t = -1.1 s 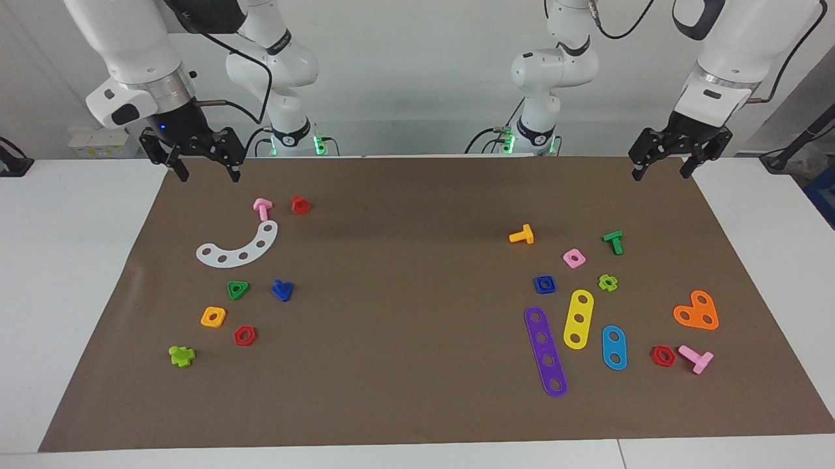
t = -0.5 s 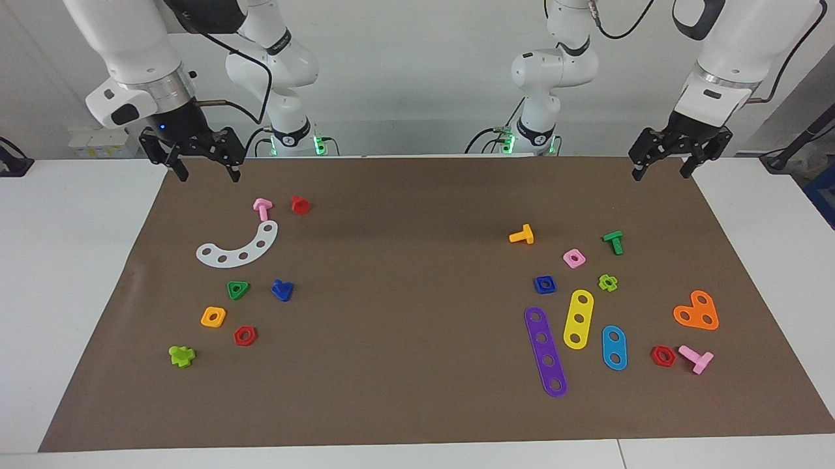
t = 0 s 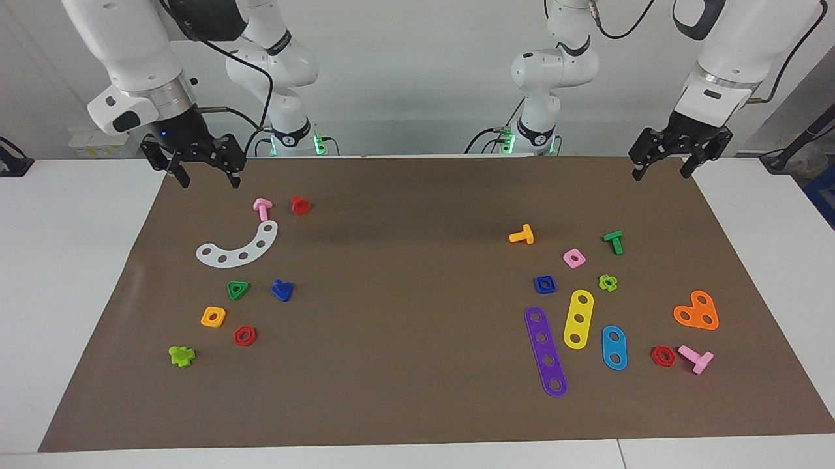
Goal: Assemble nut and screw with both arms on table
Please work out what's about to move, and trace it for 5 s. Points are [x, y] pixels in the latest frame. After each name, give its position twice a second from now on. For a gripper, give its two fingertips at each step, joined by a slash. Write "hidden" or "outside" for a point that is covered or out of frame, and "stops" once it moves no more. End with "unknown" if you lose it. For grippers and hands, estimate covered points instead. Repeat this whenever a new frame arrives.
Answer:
blue screw: [282, 290] [282, 290] [282, 290] [282, 290] [282, 290] [282, 291] [291, 291] [328, 288] [407, 278] [419, 279] [421, 280]
blue square nut: [544, 284] [544, 284] [544, 284] [544, 284] [544, 284] [544, 284] [544, 284] [545, 284] [547, 285] [545, 288] [518, 286]
robot's left gripper: [640, 176]/[685, 173] [626, 174]/[672, 172] [625, 175]/[670, 173] [605, 200]/[649, 200] [561, 252]/[600, 254] [545, 271]/[580, 271] [527, 279]/[558, 278] [532, 285]/[560, 284] [537, 287]/[554, 287] [541, 290]/[558, 289] [499, 289]/[516, 288]
robot's right gripper: [189, 192]/[235, 192] [207, 245]/[247, 246] [237, 292]/[274, 291] [261, 300]/[294, 298] [271, 290]/[300, 288] [276, 290]/[291, 289] [288, 292]/[296, 292] [360, 278]/[368, 278] [406, 277]/[413, 278] [416, 276]/[429, 278] [375, 269]/[412, 276]

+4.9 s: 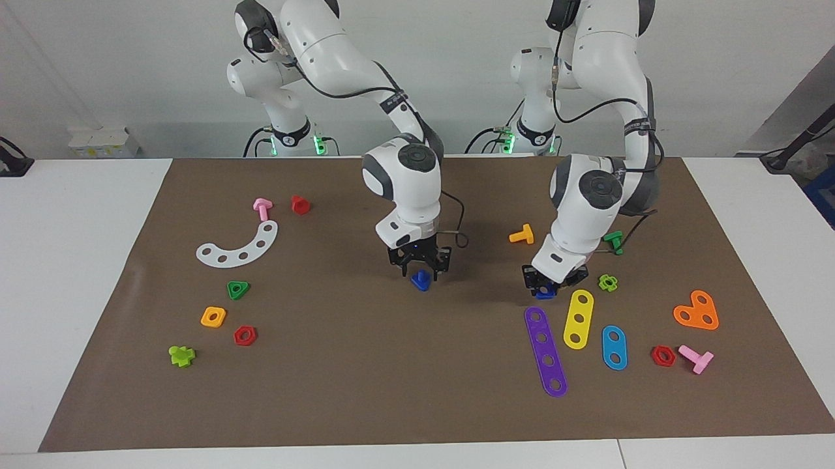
blue square nut: [543, 290] [458, 275] [420, 265] [421, 268] [424, 274] stops
robot's left gripper: [523, 292]/[541, 291] [447, 277]/[465, 277] [409, 266]/[426, 266] [412, 272]/[429, 272] [414, 276]/[431, 276] [407, 276]/[440, 276] [437, 283]/[473, 278] [552, 269]/[593, 264] [607, 220]/[647, 216] [606, 199]/[648, 197] [612, 192]/[655, 190]
robot's right gripper: [395, 274]/[428, 280] [322, 255]/[361, 263] [232, 231]/[274, 234] [192, 206]/[238, 208] [185, 190]/[233, 190] [187, 186]/[235, 187] [188, 186]/[235, 186] [191, 185]/[238, 186] [189, 182]/[236, 183] [190, 179]/[237, 180] [193, 176]/[239, 180]

